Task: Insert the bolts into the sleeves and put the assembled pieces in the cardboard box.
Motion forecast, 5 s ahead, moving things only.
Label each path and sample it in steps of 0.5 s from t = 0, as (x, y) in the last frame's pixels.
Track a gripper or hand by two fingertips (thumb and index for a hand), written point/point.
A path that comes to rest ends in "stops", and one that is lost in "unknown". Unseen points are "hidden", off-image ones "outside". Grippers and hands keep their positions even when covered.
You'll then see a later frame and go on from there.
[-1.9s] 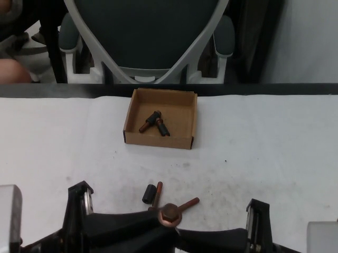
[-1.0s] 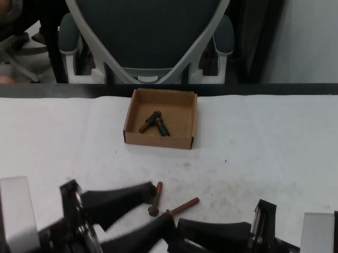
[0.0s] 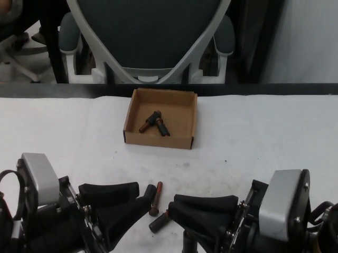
rusty bolt: (190, 236) (206, 213) (208, 178) (199, 153) (186, 131) (176, 113) (174, 109) (177, 110) (180, 111) (177, 117) (166, 121)
black sleeve: (190, 246) (206, 219) (208, 184) (199, 159) (186, 136) (176, 116) (175, 111) (178, 113) (180, 113) (178, 120) (167, 122)
robot's left gripper: (135, 190)/(146, 205) (140, 198)/(140, 199) (142, 203)/(143, 204) (139, 207)/(140, 208) (138, 192)/(139, 193) (128, 183)/(129, 183) (127, 182)/(128, 182) (127, 181)/(127, 182) (127, 181)/(127, 182) (127, 185)/(128, 185) (127, 185)/(128, 186)
robot's right gripper: (175, 206)/(179, 202) (192, 186)/(195, 183) (196, 160)/(200, 157) (193, 122)/(197, 120) (166, 123)/(169, 121) (165, 84)/(168, 83) (164, 78)/(166, 78) (170, 90)/(173, 89) (172, 95)/(174, 95) (169, 97)/(176, 97) (164, 98)/(167, 98)

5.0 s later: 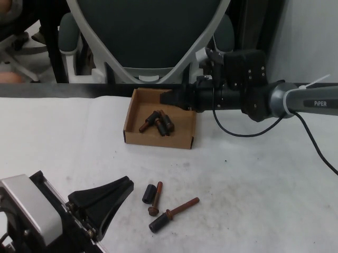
rusty bolt: (182, 208) (182, 208) (182, 208) (170, 192) (173, 169) (174, 160) stops
black sleeve: (159, 223) (159, 223) (159, 223) (147, 202) (143, 198) (141, 197) stops
rusty bolt: (156, 199) (156, 199) (156, 199) hidden (133, 179) stops
black sleeve: (149, 194) (149, 194) (149, 194) hidden (115, 165) (115, 165) hidden hidden hidden hidden hidden
human hand: outside outside (29, 58)/(38, 80) (130, 155)/(156, 173) (46, 90)/(65, 106) outside outside outside outside outside outside
robot's left gripper: (127, 185)/(128, 186) (127, 185)/(127, 185) (132, 195)/(132, 196) (144, 205)/(145, 205) (148, 205)/(148, 205) (130, 182)/(131, 182) (135, 163)/(135, 163) (141, 163)/(142, 163) (140, 178)/(145, 181) (134, 179)/(148, 187) (136, 181)/(150, 189)
robot's right gripper: (164, 98)/(167, 98) (169, 86)/(169, 86) (192, 135)/(192, 135) (191, 191)/(192, 191) (190, 224)/(190, 224) (195, 214)/(195, 214) (189, 155)/(190, 153) (188, 152)/(199, 140) (178, 156)/(188, 144) (176, 157)/(189, 143) (181, 136)/(194, 123)

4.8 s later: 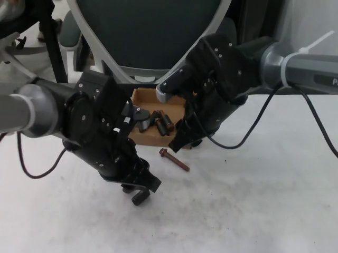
rusty bolt: (174, 160) (174, 160) (174, 160) (174, 160) (174, 160) (174, 160) (174, 160) (174, 157) (172, 160) (177, 156) (188, 153)
black sleeve: (141, 197) (140, 196) (139, 196) (140, 197) (141, 191) (139, 180) (139, 180) (139, 180) (140, 181) (134, 172) (123, 174)
robot's left gripper: (135, 178)/(149, 187) (138, 185)/(152, 193) (140, 188)/(148, 193) (148, 191)/(155, 196) (147, 176)/(155, 182) (147, 168)/(154, 174) (146, 168)/(154, 175) (146, 169)/(154, 175) (145, 170)/(153, 176) (140, 164)/(148, 171) (118, 145)/(128, 154)
robot's right gripper: (180, 142)/(193, 129) (180, 135)/(193, 121) (180, 135)/(191, 123) (183, 149)/(192, 138) (177, 155)/(186, 143) (173, 160)/(182, 147) (168, 158)/(179, 145) (167, 158)/(172, 151) (164, 159)/(167, 156) (166, 158)/(169, 154) (184, 147)/(187, 143)

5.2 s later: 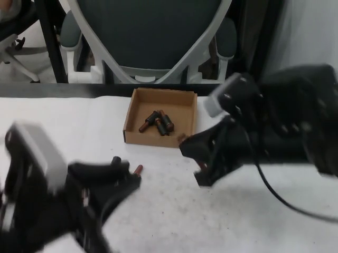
rusty bolt: (193, 153) (196, 187) (196, 195) (193, 198) (190, 199) (188, 198) (186, 198) (184, 202) (184, 207) (183, 213) (184, 209)
black sleeve: (119, 181) (138, 228) (132, 211) (152, 212) (164, 217) (173, 226) (176, 230) (178, 235) (182, 239) (186, 242) (187, 237)
robot's left gripper: (129, 170)/(139, 183) (140, 210)/(150, 229) (136, 197)/(145, 214) (163, 204)/(169, 221) (169, 196)/(175, 214) (178, 212)/(183, 231) (179, 210)/(184, 229) (182, 219)/(186, 239) (183, 216)/(187, 237) (191, 227)/(194, 250) (192, 220)/(196, 242)
robot's right gripper: (184, 148)/(188, 144) (190, 185)/(193, 178) (189, 188)/(193, 179) (185, 193)/(188, 183) (184, 194)/(187, 184) (183, 196)/(186, 186) (177, 194)/(181, 184) (176, 198)/(179, 187) (176, 196)/(179, 185) (175, 204)/(177, 192) (176, 200)/(178, 189)

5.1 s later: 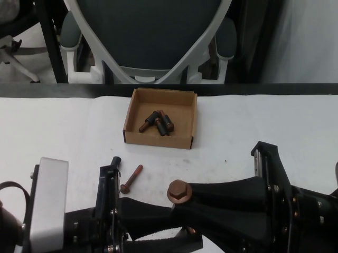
rusty bolt: (184, 208) (185, 199) (183, 199) (182, 198) (181, 197) (165, 137) (154, 100) (150, 100) (145, 105) (141, 120) (138, 124)
black sleeve: (187, 236) (186, 227) (183, 219) (180, 210) (177, 201) hidden hidden hidden (146, 104) (142, 121) (138, 127)
robot's left gripper: (192, 218)/(197, 241) (189, 208)/(194, 230) (186, 199)/(192, 221) (185, 200)/(191, 221) (174, 180)/(181, 197) (156, 122)/(166, 132) (160, 95)/(170, 100) (160, 85)/(169, 88) (149, 99)/(158, 100) (145, 118)/(153, 120) (137, 117)/(154, 122)
robot's right gripper: (176, 199)/(179, 188) (176, 192)/(179, 181) (187, 196)/(190, 186) (189, 200)/(192, 190) (189, 212)/(204, 183) (197, 242)/(197, 242) outside outside outside outside outside

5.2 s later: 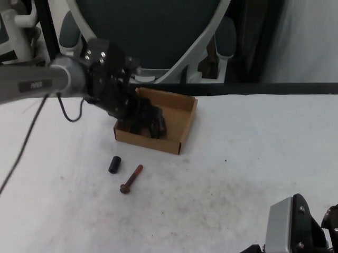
black sleeve: (115, 165) (115, 165) (115, 165) (116, 165) (117, 164) (122, 174) (105, 168) (92, 171) (86, 174) stops
robot's left gripper: (136, 112)/(154, 117) (124, 120)/(142, 124) (109, 153)/(127, 159) (109, 157)/(128, 161) (115, 161)/(124, 164) (126, 170)/(134, 173) (101, 155)/(111, 158) (81, 156)/(92, 161) stops
robot's right gripper: outside outside outside outside outside outside (204, 241)/(204, 241) (193, 192)/(193, 192) (170, 150)/(170, 149) (162, 158)/(162, 158) (153, 182)/(143, 164)

